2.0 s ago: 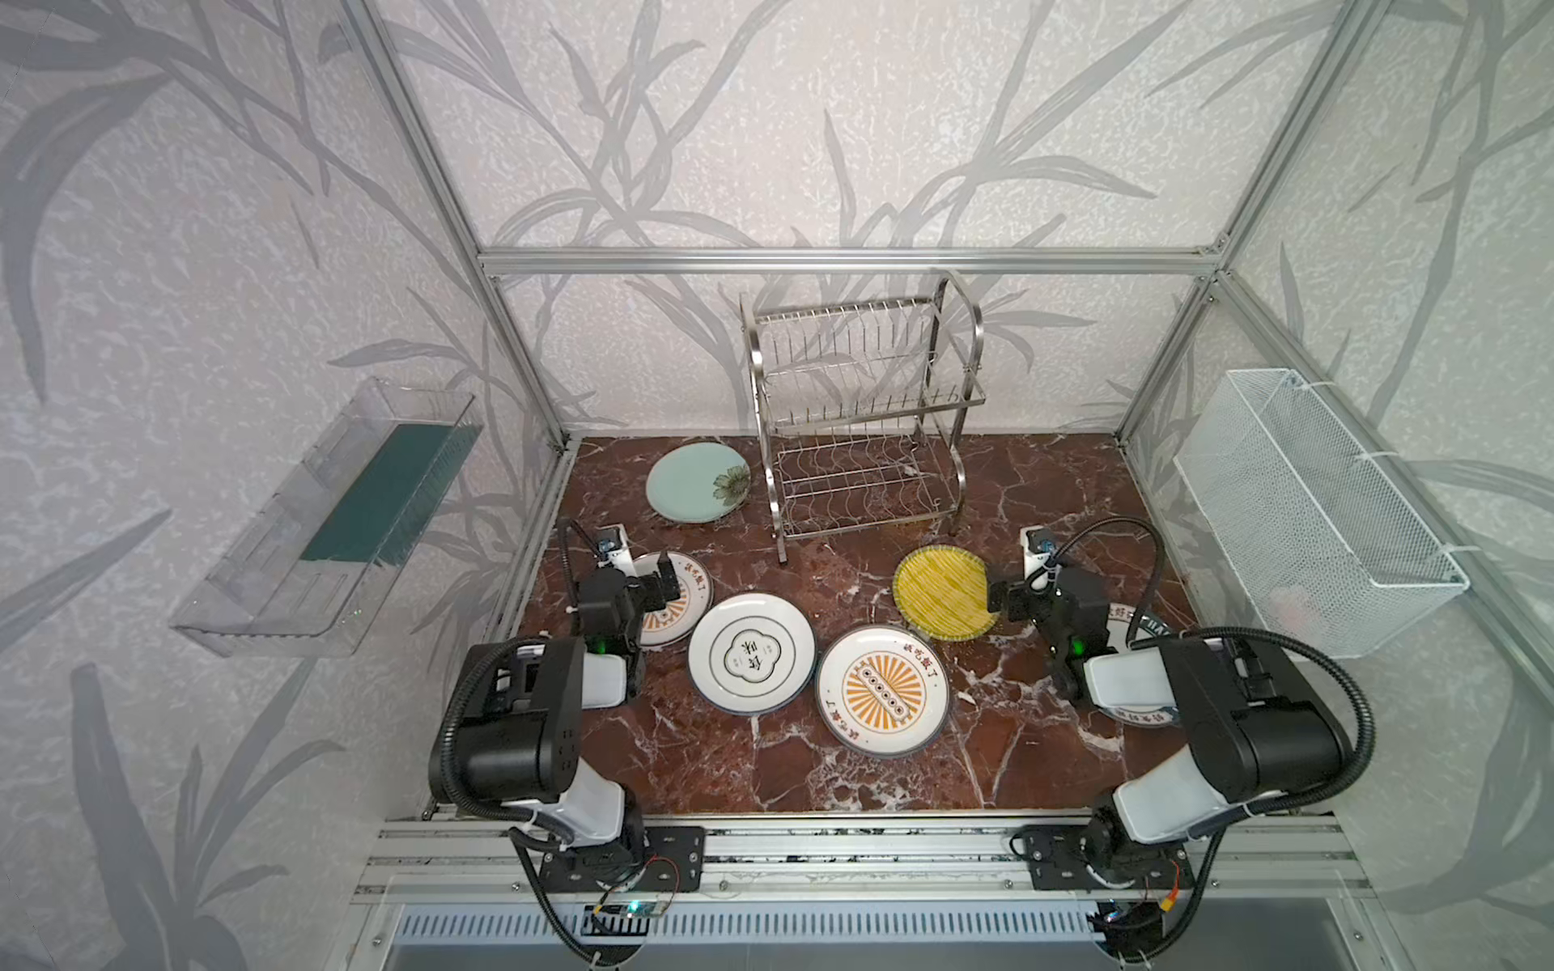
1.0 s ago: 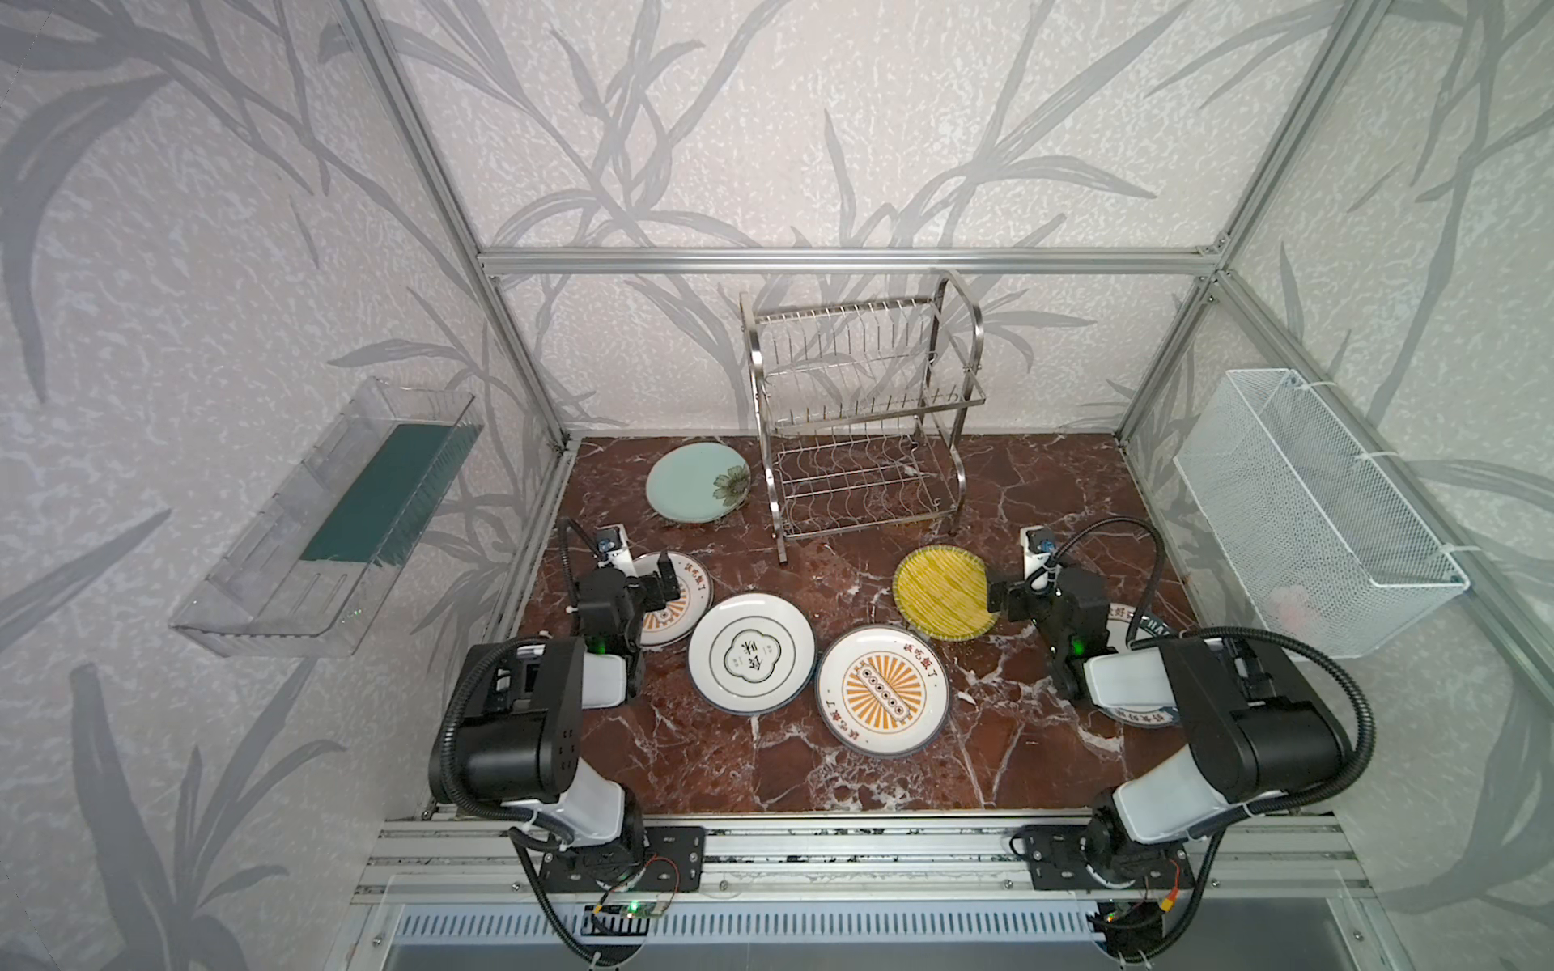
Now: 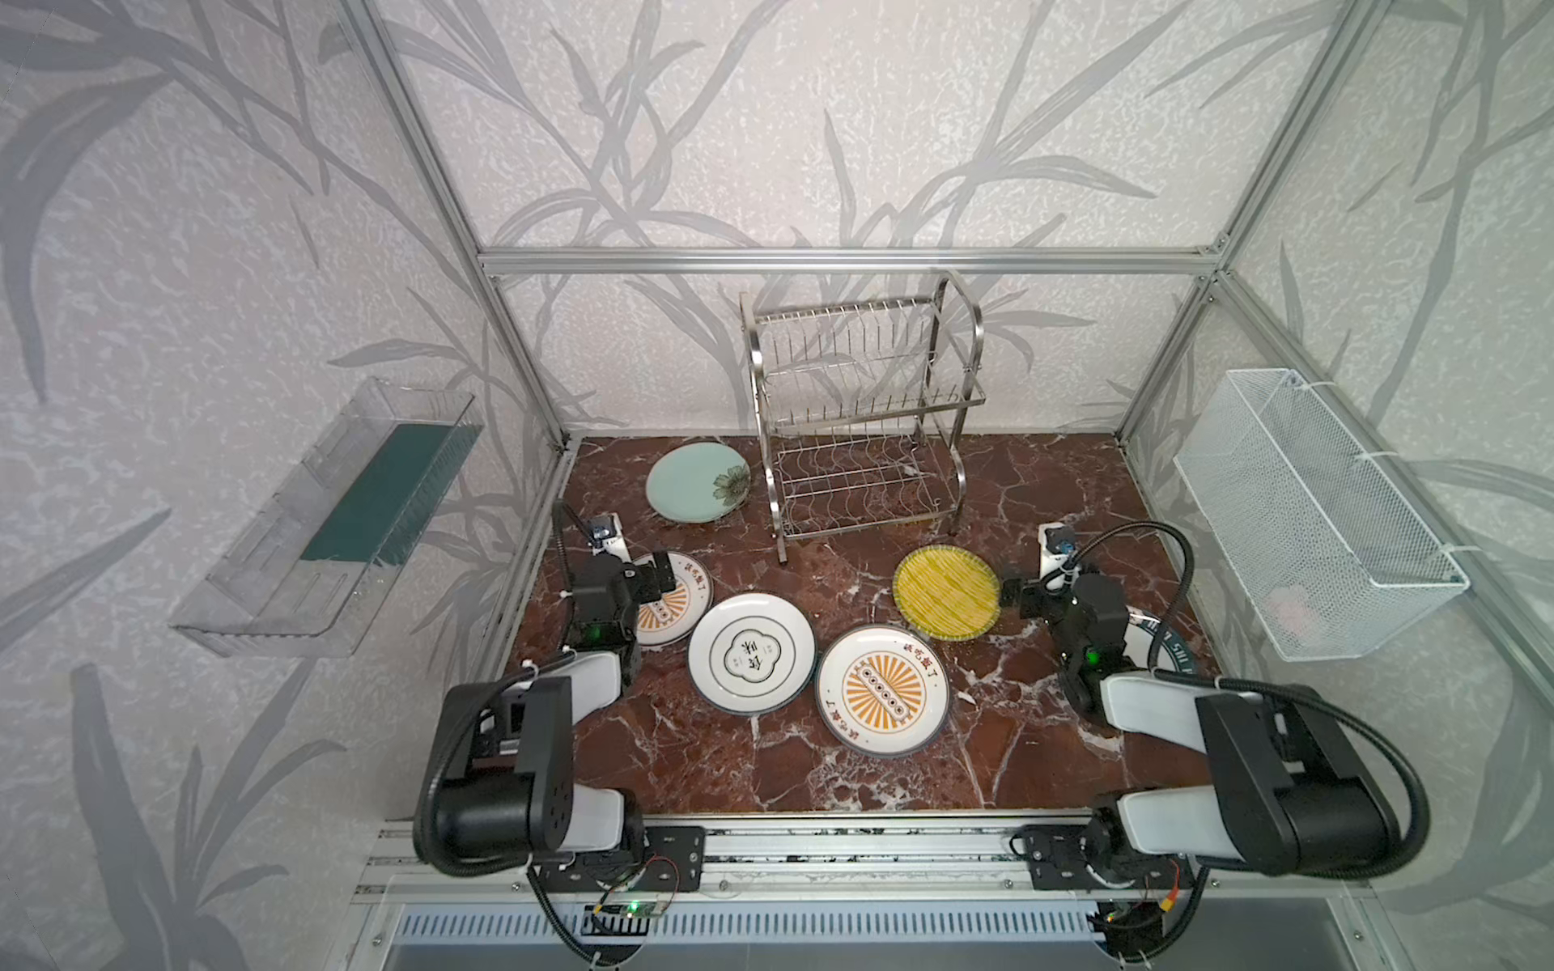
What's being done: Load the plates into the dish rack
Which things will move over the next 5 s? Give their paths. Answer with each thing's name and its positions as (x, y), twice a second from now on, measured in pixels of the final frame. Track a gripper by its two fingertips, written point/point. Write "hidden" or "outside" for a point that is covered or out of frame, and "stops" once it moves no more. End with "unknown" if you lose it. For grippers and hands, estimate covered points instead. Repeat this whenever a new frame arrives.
robot's left gripper: (599, 555)/(657, 545) (552, 500)/(616, 472) (561, 496)/(626, 468) (584, 496)/(647, 471) (585, 495)/(649, 472) (587, 498)/(650, 474) (589, 503)/(651, 478) (592, 505)/(654, 480) (593, 506)/(654, 481) (598, 511)/(659, 487) (609, 507)/(670, 486)
robot's right gripper: (1003, 556)/(1064, 549) (1062, 495)/(1137, 501) (1047, 506)/(1118, 513) (1031, 516)/(1096, 525) (999, 543)/(1050, 563) (987, 570)/(1026, 593) (982, 593)/(1011, 615) (979, 596)/(1002, 616) (979, 596)/(993, 610) (983, 601)/(991, 609) (985, 593)/(988, 596)

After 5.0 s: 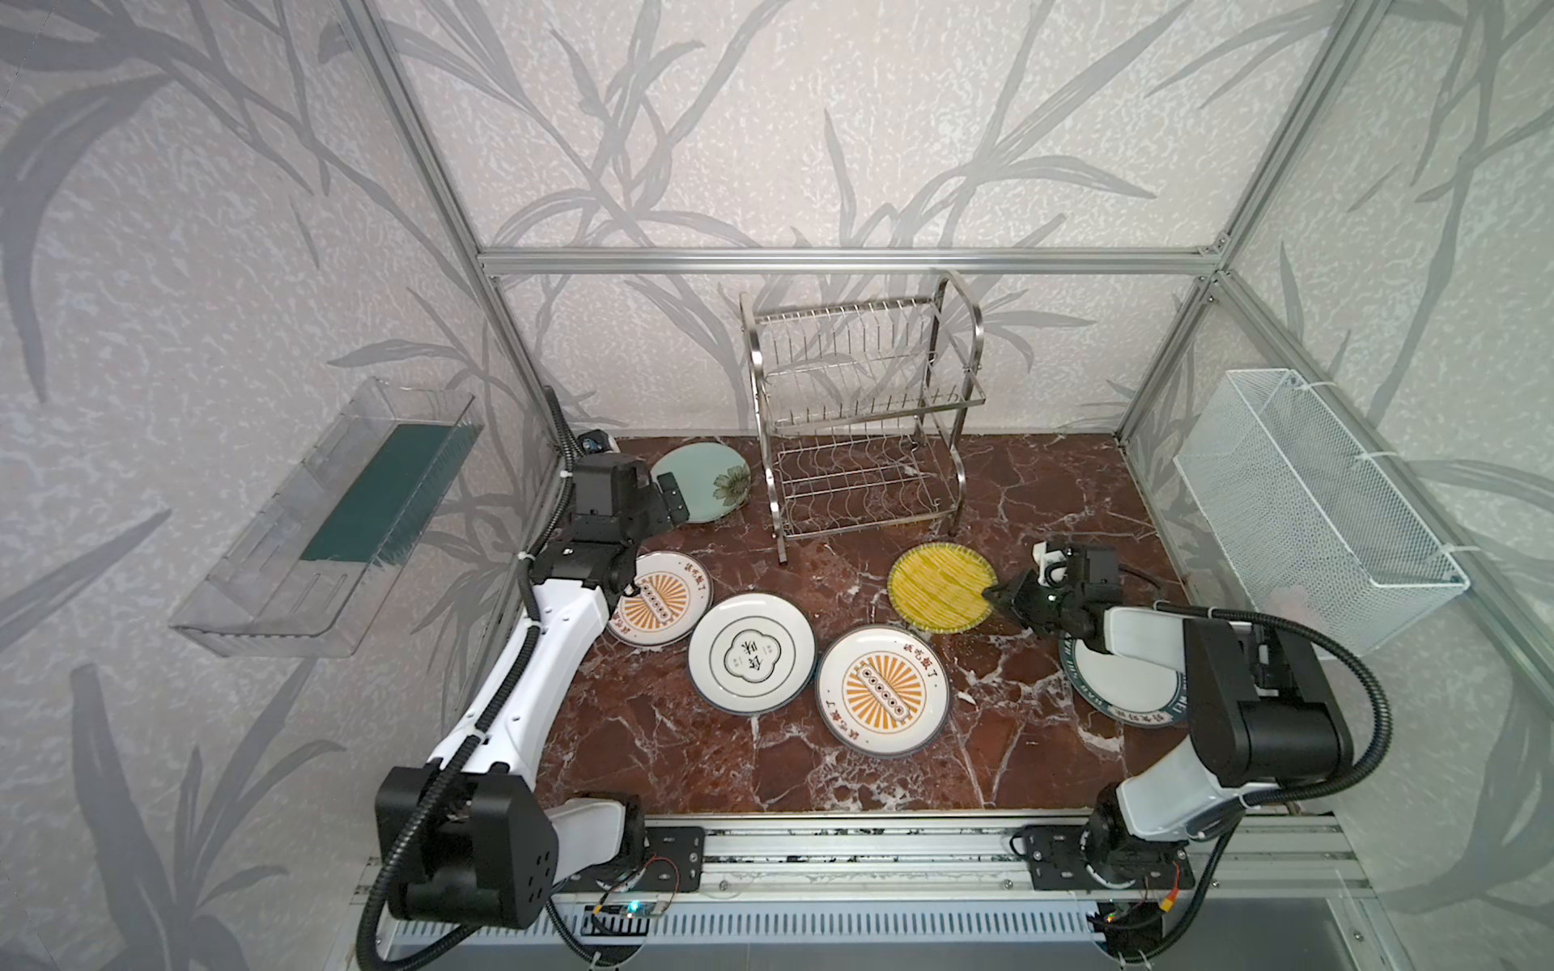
yellow woven plate: (942, 587) (957, 580) (959, 558) (957, 539) (932, 536) (910, 539) (889, 544) stops
robot's left gripper: (608, 507)/(669, 486) (603, 496)/(665, 475) (613, 488)/(674, 468) (678, 507)/(726, 494) (735, 510)/(778, 506) (783, 526)/(820, 527) (819, 535)/(845, 537) (830, 528)/(845, 529) (837, 525)/(843, 525) (843, 521)/(844, 521) (848, 518)/(848, 518)
robot's right gripper: (985, 594)/(988, 597) (999, 580)/(1001, 582) (1005, 560)/(1008, 562) (1003, 541)/(1005, 543) (982, 539)/(983, 540) (959, 536)/(961, 536) (936, 540)/(938, 540) (926, 537)/(927, 537) stops

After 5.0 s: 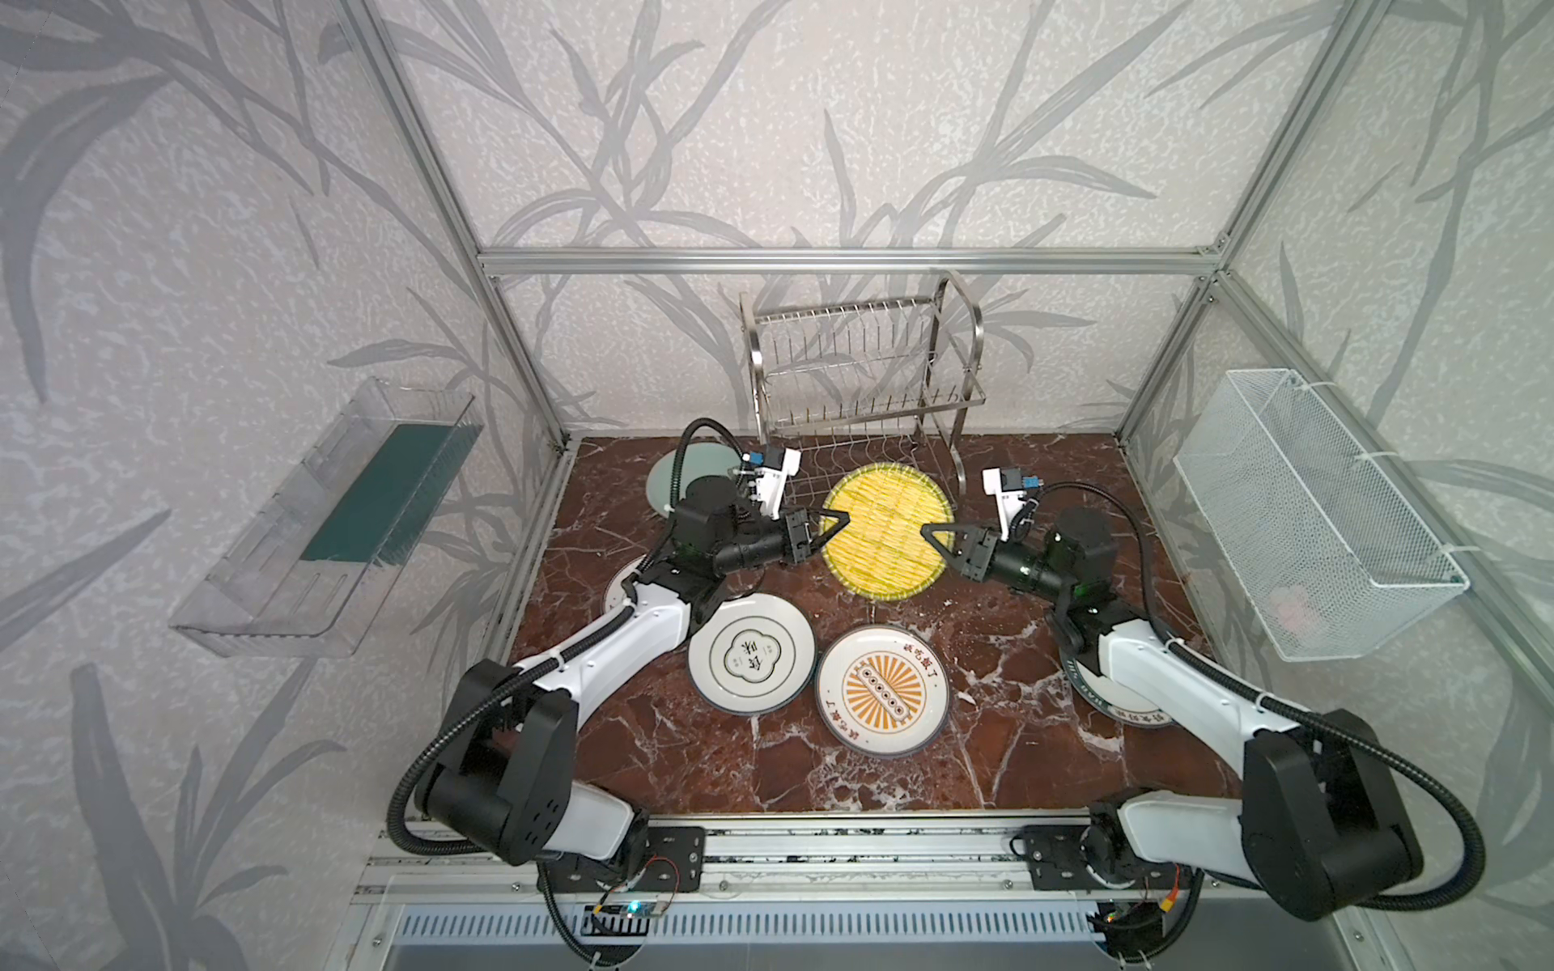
yellow woven plate: (886, 532) (887, 530) (900, 529) (940, 497) (968, 444) (974, 368) (957, 307) (945, 299) (940, 305) (931, 306) (925, 323)
robot's left gripper: (848, 518)/(848, 518) (847, 516)/(847, 516) (839, 511)/(851, 513) (826, 515)/(842, 516) (797, 505)/(819, 508) (796, 507)/(818, 511) (794, 507)/(816, 511) (789, 505)/(813, 510) (784, 509)/(807, 513) stops
robot's right gripper: (922, 529)/(925, 529) (922, 527)/(924, 526) (934, 524)/(936, 524) (985, 501)/(988, 500) (1021, 456)/(1026, 456) (1012, 373)/(1017, 373) (989, 307)/(996, 306) (973, 300)/(979, 300) (964, 306)/(970, 306) (954, 304)/(960, 303) (949, 319)/(955, 318)

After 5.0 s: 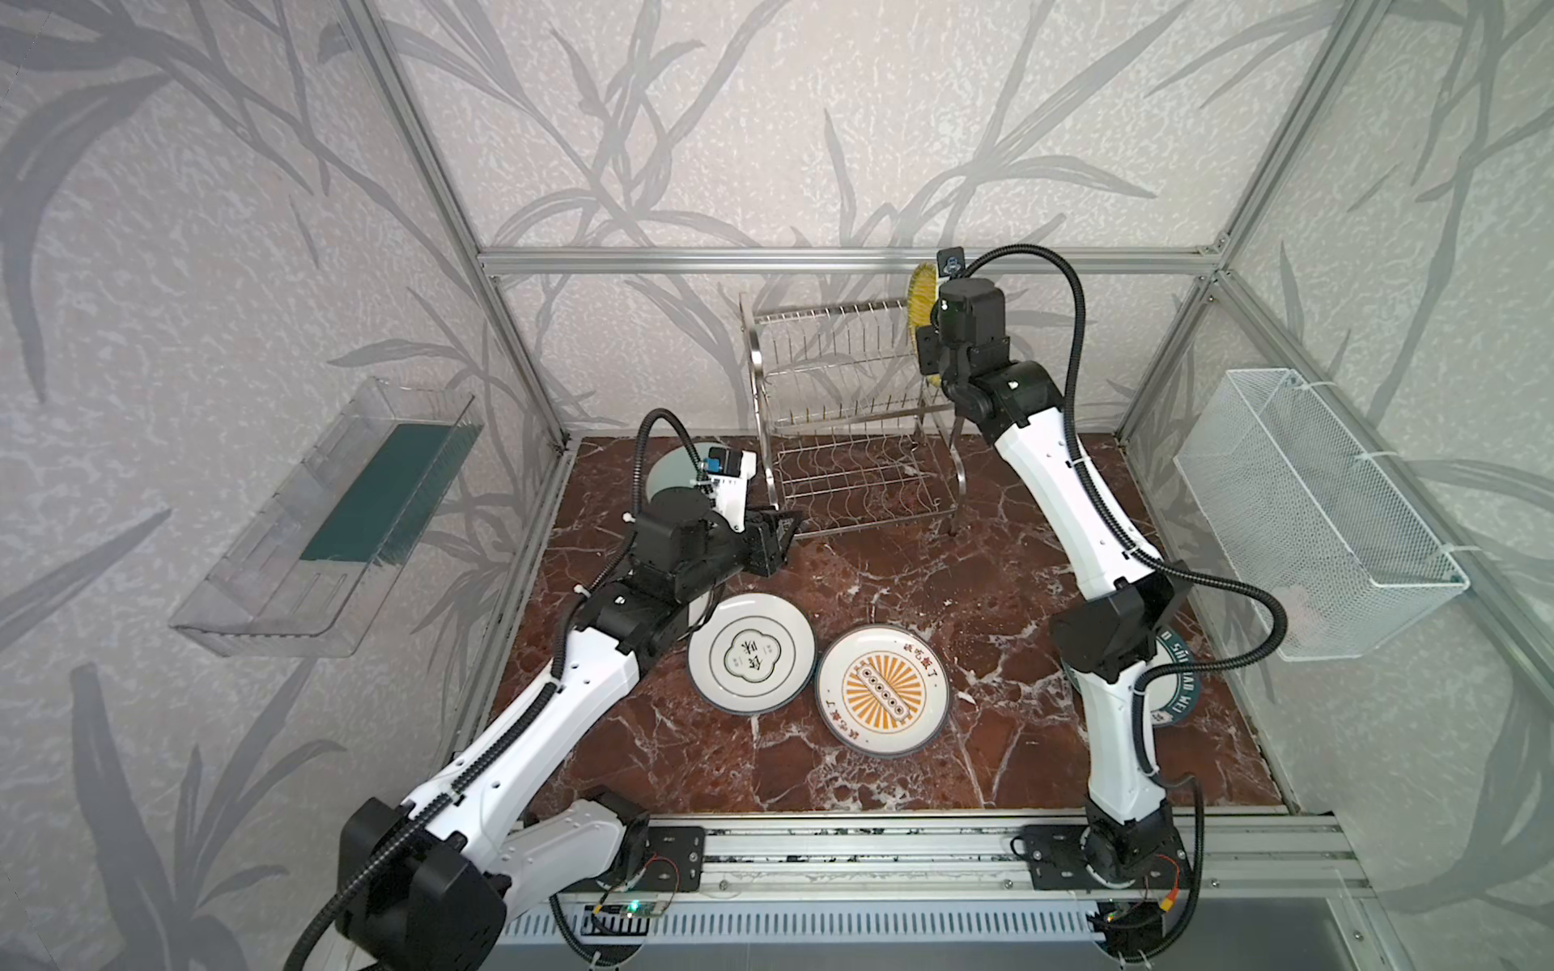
robot's left gripper: (780, 511)/(801, 515) (779, 511)/(800, 515) (778, 510)/(800, 514) (778, 510)/(800, 514) (778, 510)/(799, 514) (775, 510)/(796, 513) (770, 509)/(793, 512) (756, 542)/(779, 542) (741, 573)/(764, 572) (740, 591)/(763, 589) (740, 591)/(763, 589)
robot's right gripper: (949, 318)/(955, 317) (948, 320)/(954, 319) (946, 323)/(951, 322) (940, 321)/(961, 316) (942, 320)/(977, 315) (928, 311)/(986, 303) (954, 290)/(1034, 280) (966, 437)/(1039, 429) (944, 554)/(1004, 548) (926, 635)/(972, 636) (929, 660)/(959, 666)

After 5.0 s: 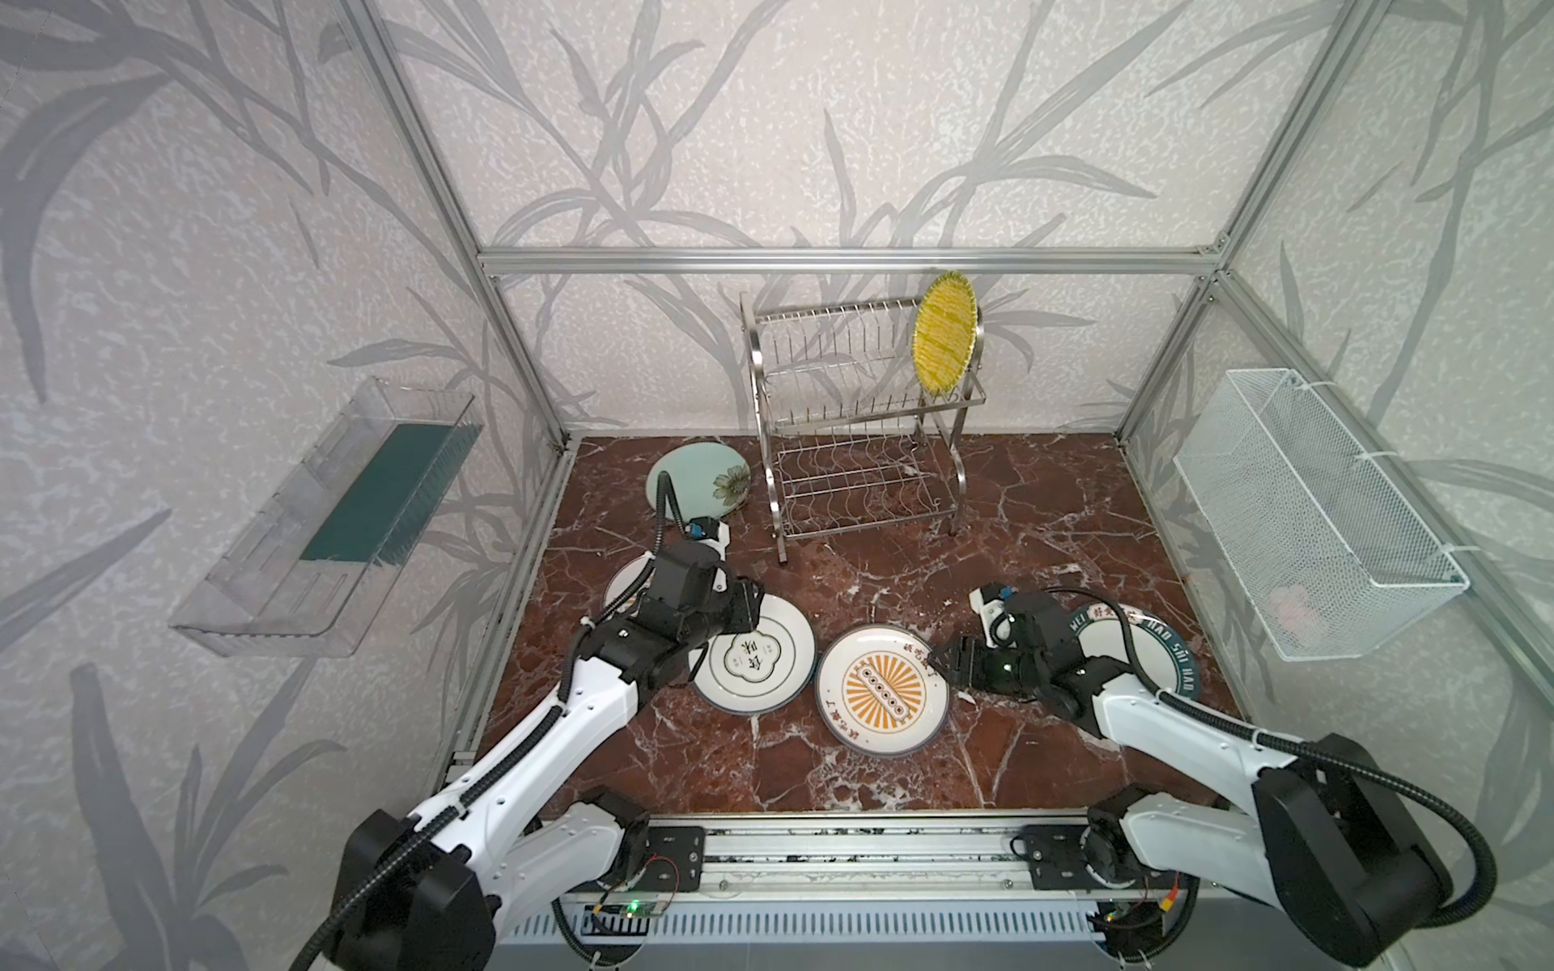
large white plate with orange sunburst: (881, 689) (881, 689) (881, 689) (881, 689) (881, 689) (881, 689) (892, 679) (910, 648) (900, 618) (889, 602) (886, 602)
robot's left gripper: (740, 591)/(763, 589) (736, 587)/(759, 584) (732, 586)/(755, 583) (734, 587)/(757, 584) (734, 588)/(756, 584) (736, 589)/(759, 586) (738, 589)/(760, 586) (747, 589)/(768, 586) (783, 603)/(801, 600) (814, 608)/(831, 606) (839, 615)/(845, 614)
robot's right gripper: (929, 659)/(958, 665) (928, 665)/(951, 672) (930, 670)/(947, 675) (928, 671)/(942, 676) (927, 670)/(936, 674) (931, 672)/(936, 674) (940, 665)/(943, 666) (964, 640)/(967, 641) (954, 610)/(956, 611) (943, 596)/(945, 598) (941, 594)/(943, 595)

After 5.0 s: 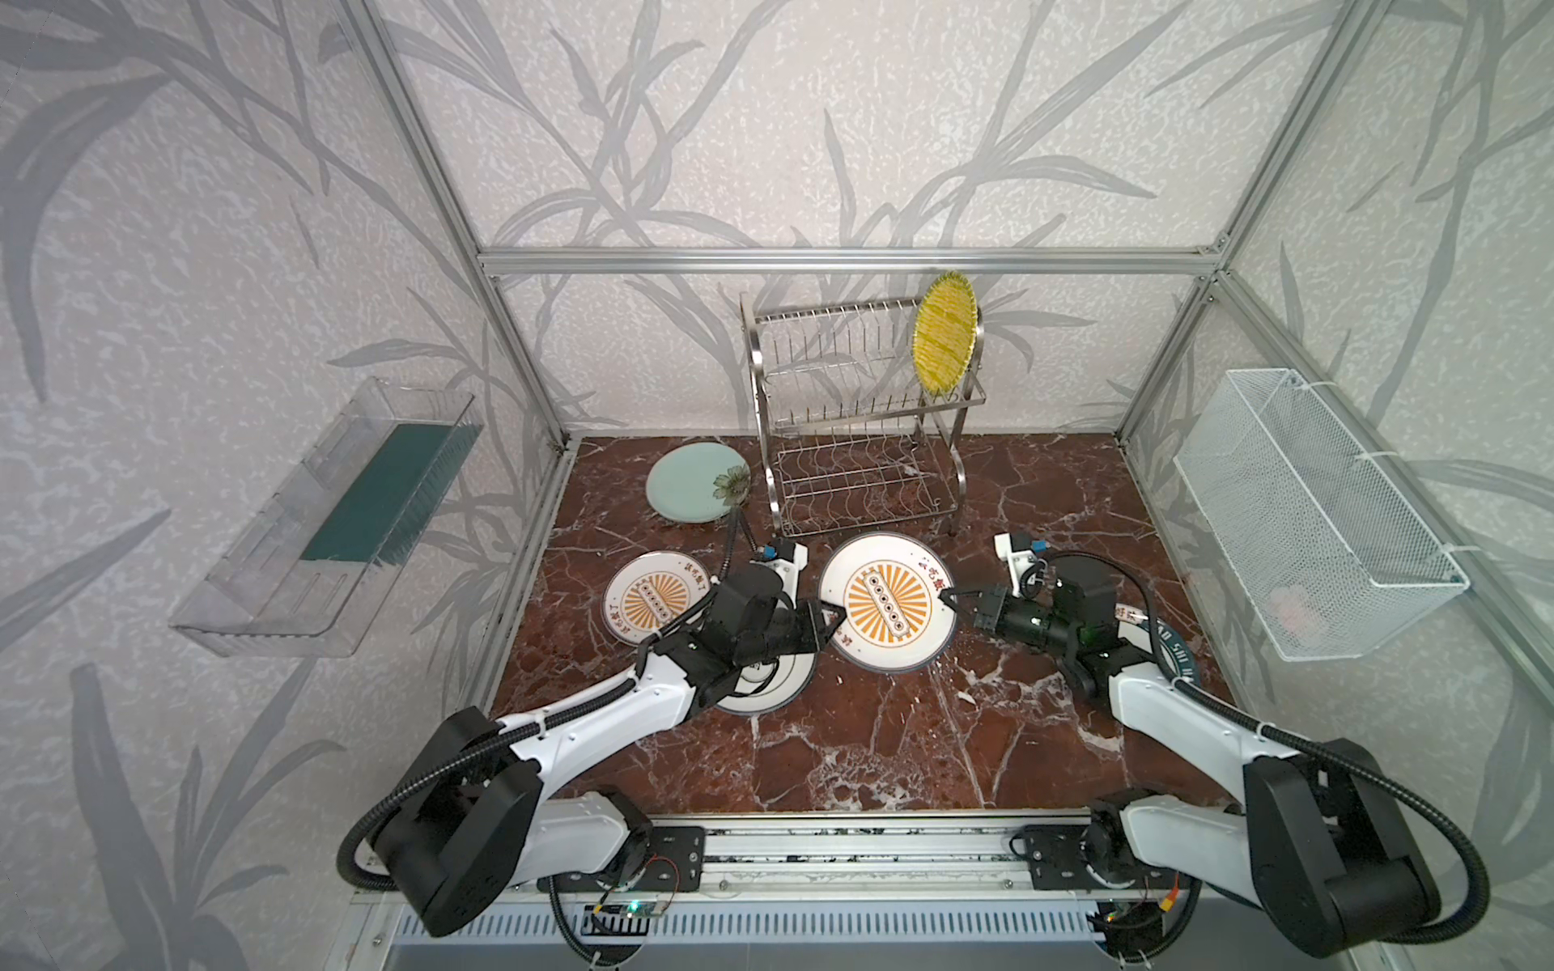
large white plate with orange sunburst: (886, 602) (889, 597) (900, 595) (908, 589) (912, 587) (909, 591) (910, 597) (937, 578) (959, 566) (977, 495) (988, 420)
robot's left gripper: (839, 615)/(845, 614) (843, 607)/(844, 607) (854, 603)/(854, 603) (865, 597)/(865, 597) (865, 594)/(865, 594) (864, 601)/(872, 600) (853, 600)/(871, 600) (821, 595)/(843, 597) (803, 592)/(826, 596) stops
robot's right gripper: (941, 594)/(943, 595) (941, 592)/(943, 593) (941, 588)/(945, 591) (940, 580)/(944, 582) (943, 575)/(944, 576) (941, 578)/(943, 579) (946, 583)/(948, 584) (972, 564)/(976, 565) (995, 552)/(1000, 553) (1018, 490)/(1023, 490) (1028, 388)/(1034, 389)

